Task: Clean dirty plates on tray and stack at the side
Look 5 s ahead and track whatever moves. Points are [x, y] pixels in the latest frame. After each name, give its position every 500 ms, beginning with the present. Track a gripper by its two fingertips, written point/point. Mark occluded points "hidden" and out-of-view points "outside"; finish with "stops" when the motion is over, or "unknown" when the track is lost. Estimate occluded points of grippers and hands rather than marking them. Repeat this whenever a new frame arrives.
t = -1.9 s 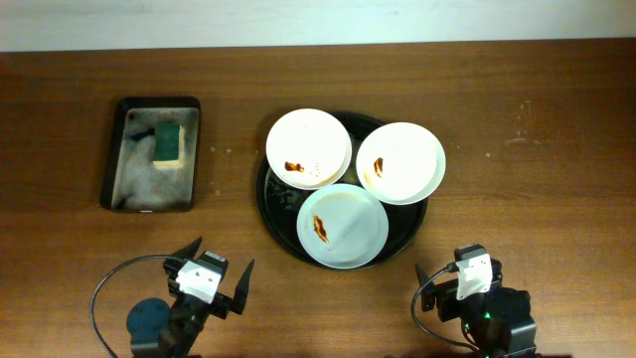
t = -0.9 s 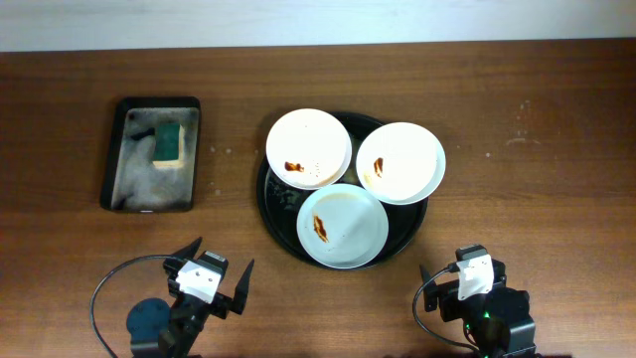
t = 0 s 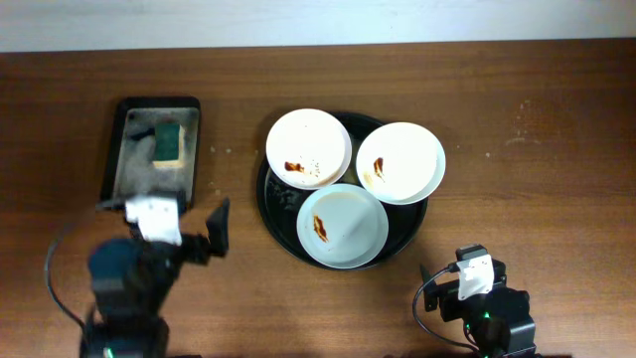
green and yellow sponge: [168, 144] [168, 144] [168, 144] [169, 143] [170, 143] [170, 143] [176, 144] [215, 130] [296, 154] [332, 160] [332, 160]
pale pink plate: [308, 149] [308, 149] [308, 149] [308, 149] [308, 149] [308, 149] [308, 149] [308, 149] [309, 149] [298, 148] [290, 149]
robot's left gripper: [169, 195]/[224, 201] [121, 106]/[181, 109] [126, 142]/[170, 137] [152, 141]/[182, 138] [162, 142]/[179, 141] [167, 143]/[175, 143] [164, 139]/[165, 139] [240, 110]/[240, 110] [319, 160]/[320, 160] [314, 158]/[314, 158] [303, 160]/[303, 160]

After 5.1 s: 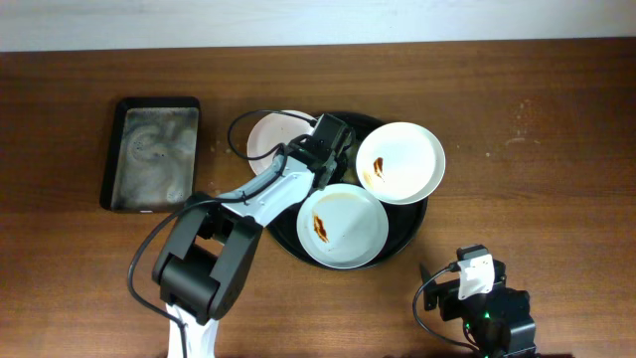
green and yellow sponge: [332, 160] [296, 152] [279, 146] [261, 139] [248, 132] [252, 120] [297, 130] [306, 124] [311, 135] [308, 136] [303, 131]
pale pink plate: [289, 149] [298, 154] [298, 154] [297, 153] [299, 152] [307, 144] [322, 120] [321, 118] [318, 127] [315, 131] [313, 134]
robot's left gripper: [305, 162]/[305, 162] [293, 144]/[293, 144] [248, 131]/[248, 131] [249, 130]/[249, 130] [249, 130]/[249, 130] [246, 120]/[246, 120] [299, 125]/[299, 125] [314, 119]/[314, 119] [307, 129]/[307, 129] [303, 130]/[303, 130] [305, 115]/[305, 115]
robot's right gripper: [422, 266]/[469, 252] [410, 243]/[445, 237] [352, 158]/[391, 145] [316, 137]/[339, 124] [325, 138]/[332, 134] [337, 136]/[337, 136] [364, 105]/[364, 105] [362, 108]/[363, 108] [355, 111]/[355, 111] [387, 98]/[388, 98] [352, 109]/[370, 100]

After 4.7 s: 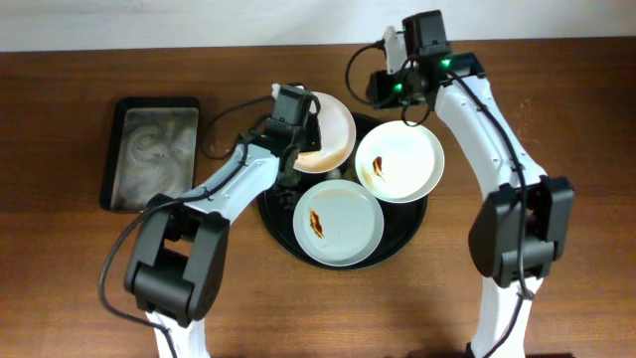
green and yellow sponge: [306, 136] [300, 127] [294, 117] [302, 117] [313, 118] [322, 122] [323, 131] [316, 130] [301, 123] [289, 121] [288, 125]
pale pink plate: [314, 132] [312, 136] [310, 140] [320, 132] [333, 122] [342, 115] [339, 119] [338, 117] [334, 117] [327, 117] [319, 125]
robot's left gripper: [305, 129]/[305, 129] [299, 119]/[299, 119] [289, 111]/[289, 111] [289, 115]/[289, 115] [294, 103]/[294, 103] [325, 116]/[325, 116] [320, 123]/[320, 123] [312, 114]/[312, 114] [279, 102]/[279, 102] [285, 114]/[285, 114] [283, 120]/[283, 120]
robot's right gripper: [365, 95]/[380, 92] [348, 120]/[364, 110] [340, 136]/[350, 130] [346, 119]/[346, 119] [379, 98]/[379, 98] [377, 106]/[377, 106] [375, 111]/[375, 111] [374, 111]/[375, 111] [375, 112]/[375, 112] [365, 110]/[365, 110] [353, 121]/[353, 121]

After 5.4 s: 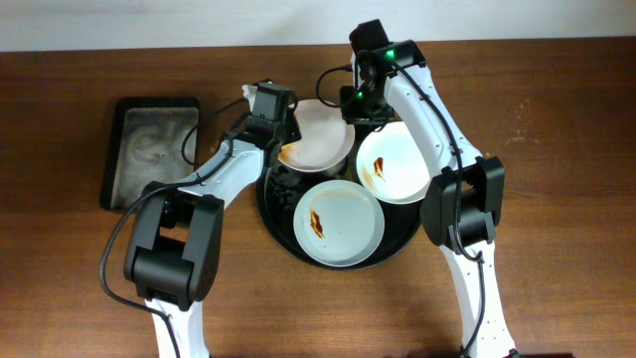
green and yellow sponge: [287, 129] [286, 131] [284, 129] [283, 106] [296, 100] [308, 108] [314, 118] [316, 126] [319, 134] [300, 131] [287, 114]
pale pink plate: [313, 135] [308, 136] [306, 135] [316, 122] [339, 109] [331, 114] [330, 120] [332, 124] [333, 129] [338, 144] [337, 145]
robot's left gripper: [282, 124]/[282, 124] [281, 126]/[281, 126] [277, 127]/[277, 127] [279, 95]/[279, 95] [301, 92]/[301, 92] [313, 101]/[313, 101] [311, 110]/[311, 110] [304, 107]/[304, 107] [322, 129]/[322, 129] [300, 128]/[300, 128] [284, 111]/[284, 111]
robot's right gripper: [345, 121]/[358, 121] [340, 133]/[359, 137] [331, 137]/[335, 138] [353, 119]/[354, 120] [370, 104]/[370, 104] [366, 106]/[366, 106] [363, 111]/[363, 111] [361, 109]/[361, 109] [364, 103]/[364, 103] [372, 105]/[372, 105] [383, 134]/[393, 135]

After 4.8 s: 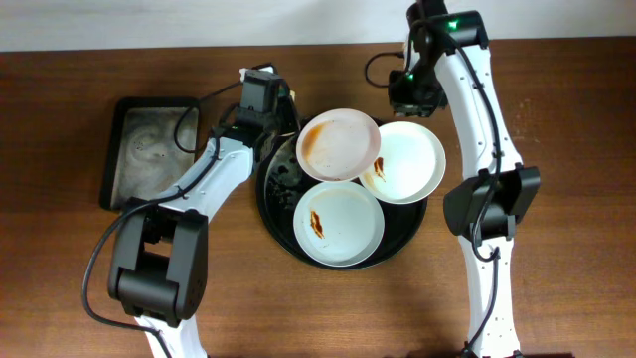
green and yellow sponge: [287, 113] [286, 115] [284, 112] [279, 107] [268, 105] [256, 104] [251, 105] [268, 115] [284, 125] [235, 129] [186, 133]
pale pink plate: [338, 145] [336, 145] [344, 128] [354, 104] [352, 100] [351, 96] [368, 94] [460, 101] [553, 107] [549, 112] [545, 117]
robot's left gripper: [284, 109]/[284, 109] [284, 111]/[284, 111] [284, 111]/[284, 111] [270, 102]/[270, 102] [246, 97]/[246, 97] [247, 97]/[247, 97] [248, 101]/[248, 101] [277, 115]/[277, 115] [284, 121]/[284, 121] [287, 124]/[287, 124] [266, 128]/[266, 128]
robot's right gripper: [393, 115]/[402, 115] [367, 150]/[380, 151] [371, 146]/[372, 146] [396, 87]/[396, 87] [381, 65]/[381, 65] [364, 76]/[364, 76] [404, 79]/[405, 79] [525, 92]/[525, 92] [590, 129]/[590, 130] [578, 128]/[590, 140] [525, 92]/[548, 102]

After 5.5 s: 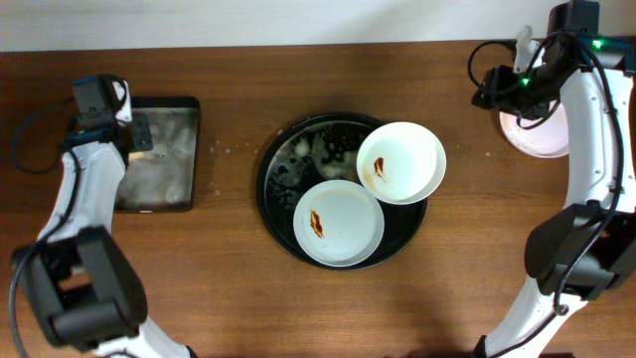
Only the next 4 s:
green and yellow sponge: [137, 137] [151, 155] [144, 138] [154, 143] [158, 142] [194, 138] [284, 134] [333, 133] [345, 144]
cream white plate: [400, 163] [400, 163] [400, 163] [399, 162] [393, 155] [384, 135] [363, 127] [352, 130] [353, 138]
robot's left gripper: [129, 135]/[129, 135] [151, 154]/[151, 154] [145, 135]/[145, 135] [155, 137]/[155, 137] [155, 137]/[155, 137] [195, 128]/[195, 128] [310, 132]/[310, 132] [341, 124]/[341, 124] [353, 147]/[353, 147]
robot's right gripper: [473, 100]/[497, 106] [472, 102]/[497, 109] [442, 145]/[466, 149] [422, 156]/[443, 158] [423, 156]/[425, 157] [426, 135]/[426, 135] [398, 122]/[399, 122] [387, 129]/[387, 129] [374, 134]/[374, 134]

